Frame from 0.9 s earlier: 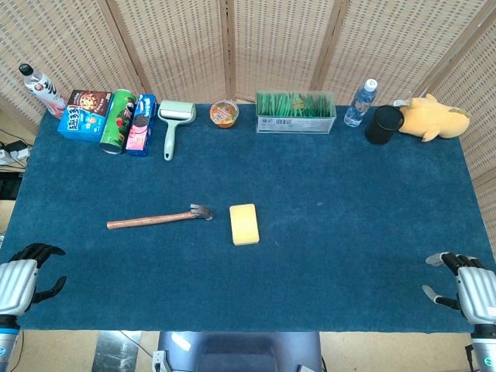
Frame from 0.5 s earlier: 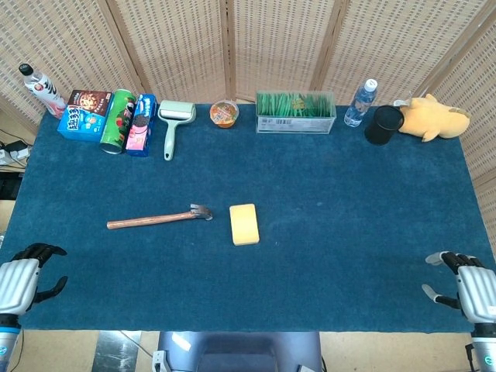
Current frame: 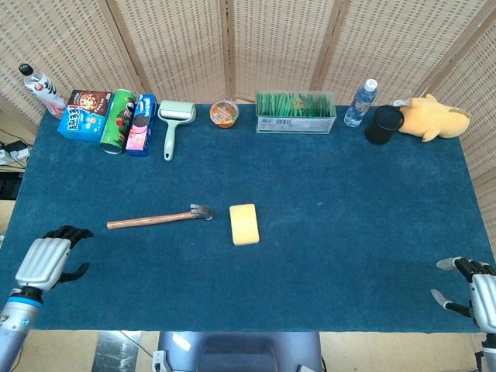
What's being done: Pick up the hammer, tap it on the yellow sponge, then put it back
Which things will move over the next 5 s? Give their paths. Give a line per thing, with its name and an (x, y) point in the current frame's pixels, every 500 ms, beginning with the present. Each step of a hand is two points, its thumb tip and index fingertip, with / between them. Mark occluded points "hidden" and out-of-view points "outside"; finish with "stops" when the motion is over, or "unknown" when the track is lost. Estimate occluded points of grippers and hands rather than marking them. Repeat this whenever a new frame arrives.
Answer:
claw hammer with wooden handle: (163, 219) (163, 219) (163, 219) (163, 220) (164, 226) (161, 217) (177, 222) (189, 230) (193, 231) (197, 227) (189, 222)
left hand: (88, 264)/(94, 235) (133, 242)/(140, 214) (163, 230)/(171, 204) (176, 225)/(182, 210) (187, 225)/(193, 209) (186, 216)/(192, 198) (199, 221)/(206, 205) (212, 229)/(218, 213) (217, 235)/(221, 219) (222, 231)/(227, 214) (215, 226)/(222, 209)
right hand: (432, 291)/(436, 265) (442, 294)/(448, 269) (450, 298)/(458, 273) (458, 303)/(467, 278) (463, 307)/(473, 282) (458, 306)/(468, 281) (460, 307)/(470, 283) (466, 308)/(477, 284) stops

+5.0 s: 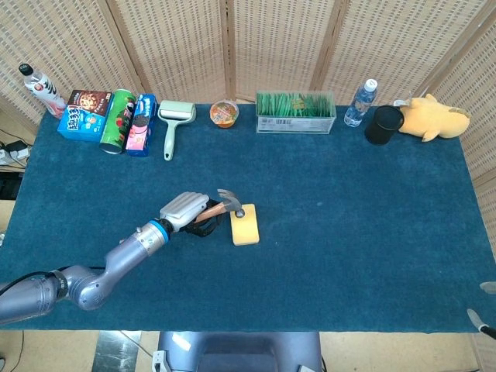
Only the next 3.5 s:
claw hammer with wooden handle: (189, 222) (185, 232) (191, 222) (167, 214) (145, 217) (139, 220) (149, 221) (149, 222)
left hand: (215, 226)/(222, 209) (215, 236)/(222, 222) (218, 229)/(227, 212) (194, 222)/(204, 203) (173, 225)/(182, 207) (164, 230)/(175, 208) (165, 236)/(180, 199) (159, 235)/(174, 188)

